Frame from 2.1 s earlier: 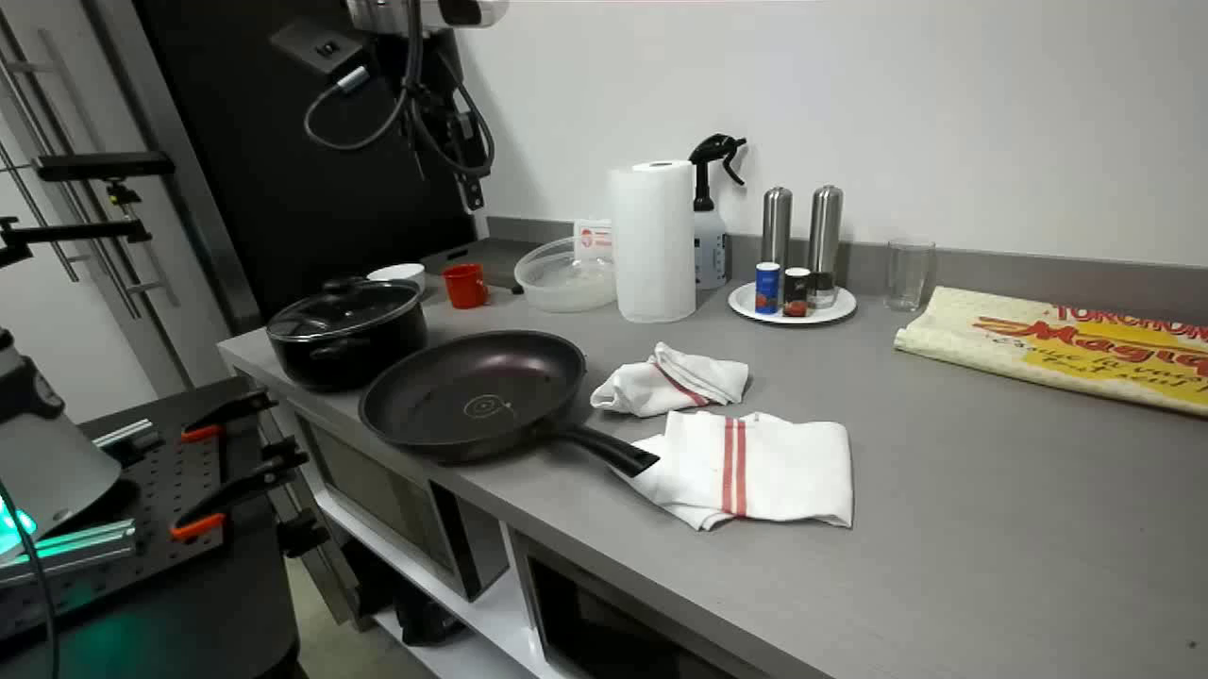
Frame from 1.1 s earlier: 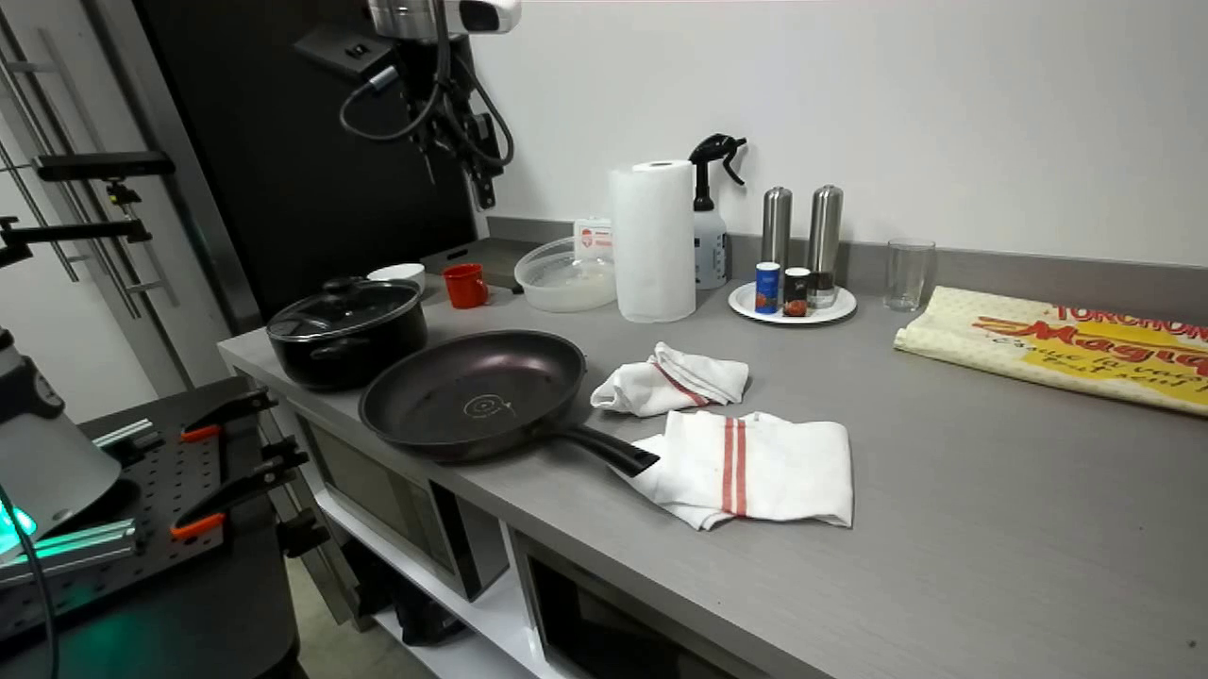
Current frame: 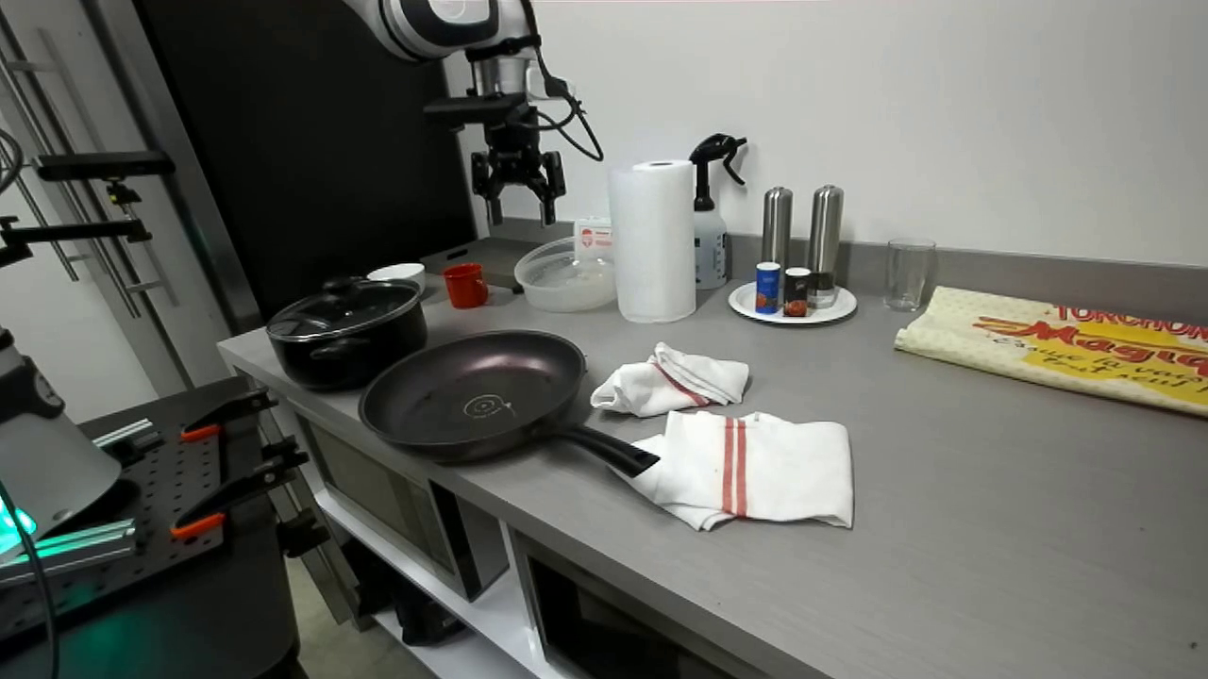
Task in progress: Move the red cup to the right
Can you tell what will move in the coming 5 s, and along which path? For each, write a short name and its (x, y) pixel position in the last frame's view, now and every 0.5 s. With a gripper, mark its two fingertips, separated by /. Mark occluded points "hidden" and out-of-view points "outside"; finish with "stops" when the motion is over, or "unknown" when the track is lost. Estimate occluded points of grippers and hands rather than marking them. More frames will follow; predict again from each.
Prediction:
gripper: (548, 229)/(502, 226) (545, 232)/(499, 239) (535, 236)/(491, 248) (524, 241)/(482, 254) (512, 250)/(470, 262) (503, 257)/(462, 270) (502, 269)/(462, 280) (503, 275)/(465, 285) (499, 269)/(463, 280) (505, 262)/(470, 272) (508, 263)/(473, 272)

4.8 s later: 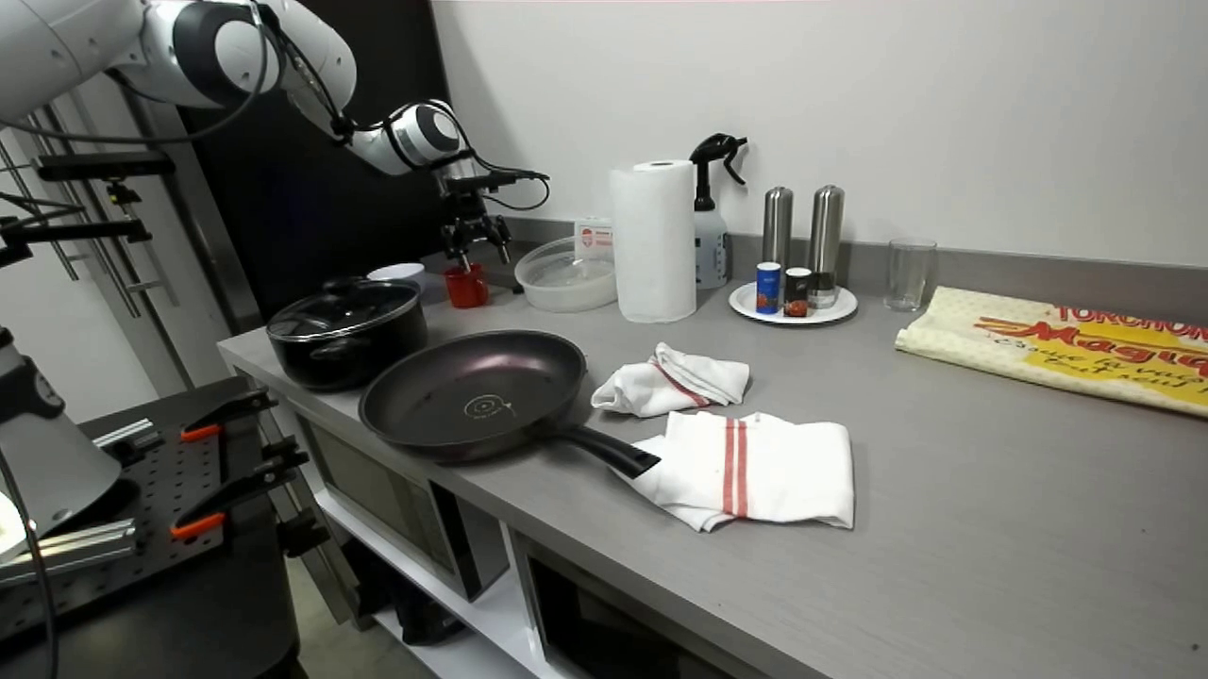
red cup: (466, 287) (466, 287) (466, 287) (466, 287) (466, 287) (468, 286) (460, 282) (453, 277) (447, 271) (443, 263) (443, 255)
gripper: (508, 262)/(473, 272) (508, 263)/(473, 272) (510, 263)/(476, 273) (510, 268)/(477, 277) (500, 278)/(469, 287) (494, 287)/(476, 293) (488, 289)/(483, 291) (483, 288)/(478, 290) (471, 274)/(466, 275) stops

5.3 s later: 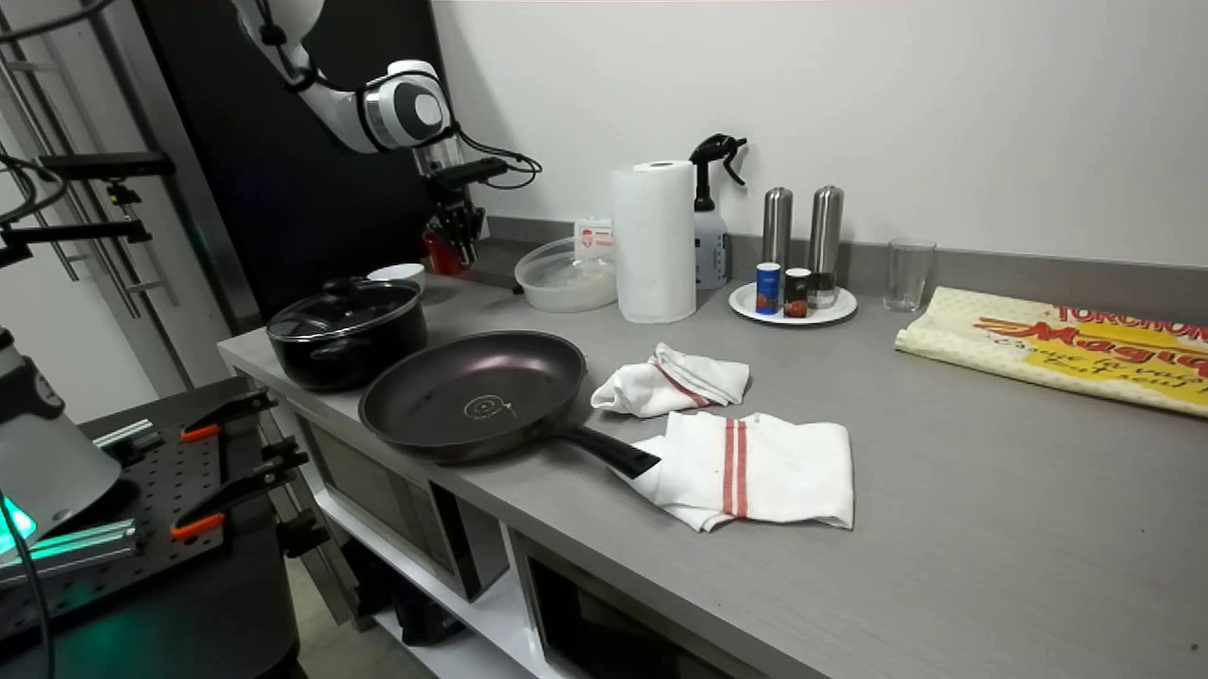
red cup: (446, 251) (454, 239) (474, 231) (496, 225) (503, 227) (512, 227) (524, 223) (536, 218) (560, 217) (602, 220) (643, 228)
gripper: (475, 260)/(470, 262) (478, 248)/(473, 251) (496, 241)/(489, 244) (511, 242)/(504, 245) (508, 252)/(500, 254) (515, 258)/(508, 259) (532, 245)/(526, 245) (532, 248)/(525, 248) (544, 252)/(538, 251) (580, 257)/(575, 255) (611, 262)/(608, 259)

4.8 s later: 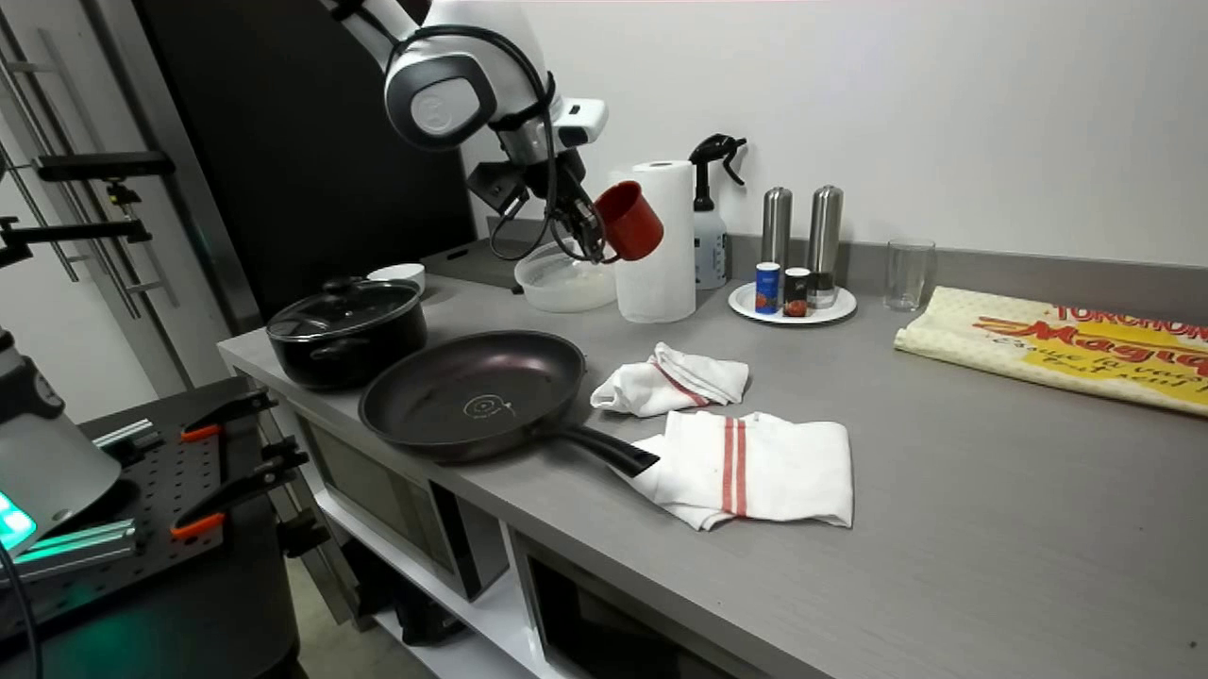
red cup: (627, 223) (667, 237) (708, 251) (747, 266) (761, 300) (768, 330) (773, 358) (776, 377) stops
gripper: (600, 261)/(596, 258) (631, 264)/(628, 260) (669, 276)/(667, 271) (700, 294)/(699, 287) (714, 317)/(715, 309) (709, 359)/(711, 352) (725, 378)/(727, 371) (725, 384)/(728, 377) (725, 384)/(729, 376) (722, 388)/(734, 360) (724, 372)/(739, 332)

